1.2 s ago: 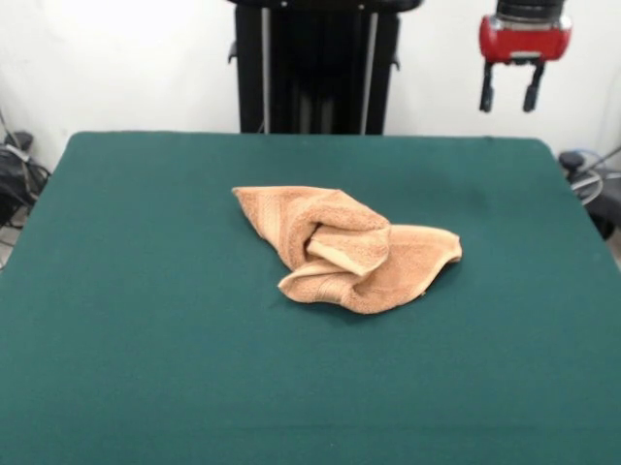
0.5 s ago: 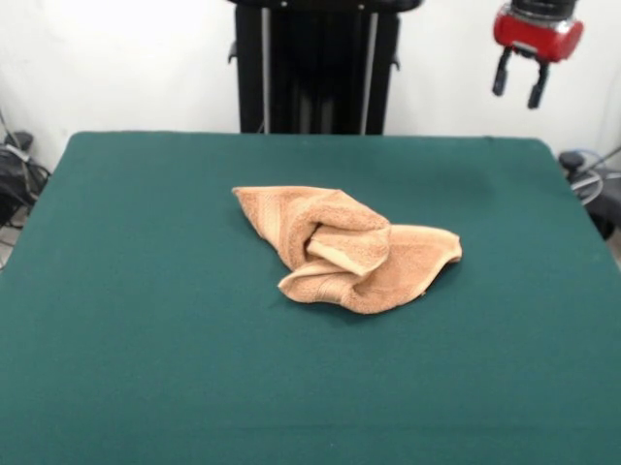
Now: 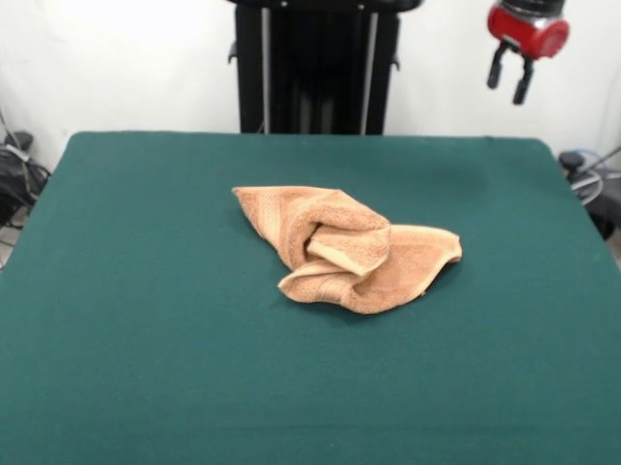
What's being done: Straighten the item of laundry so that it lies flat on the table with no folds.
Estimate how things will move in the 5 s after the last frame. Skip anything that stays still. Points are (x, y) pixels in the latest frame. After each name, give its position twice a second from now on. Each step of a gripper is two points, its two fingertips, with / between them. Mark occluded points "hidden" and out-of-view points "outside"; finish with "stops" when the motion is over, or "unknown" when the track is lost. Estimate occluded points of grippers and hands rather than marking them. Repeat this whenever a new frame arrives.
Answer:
gripper: (518, 100)/(497, 88) (511, 100)/(491, 88) (505, 96)/(484, 84) (495, 93)/(468, 84) (480, 99)/(449, 93) (481, 108)/(450, 109) (513, 116)/(484, 121) (533, 117)/(504, 124) (546, 115)/(518, 123) stops

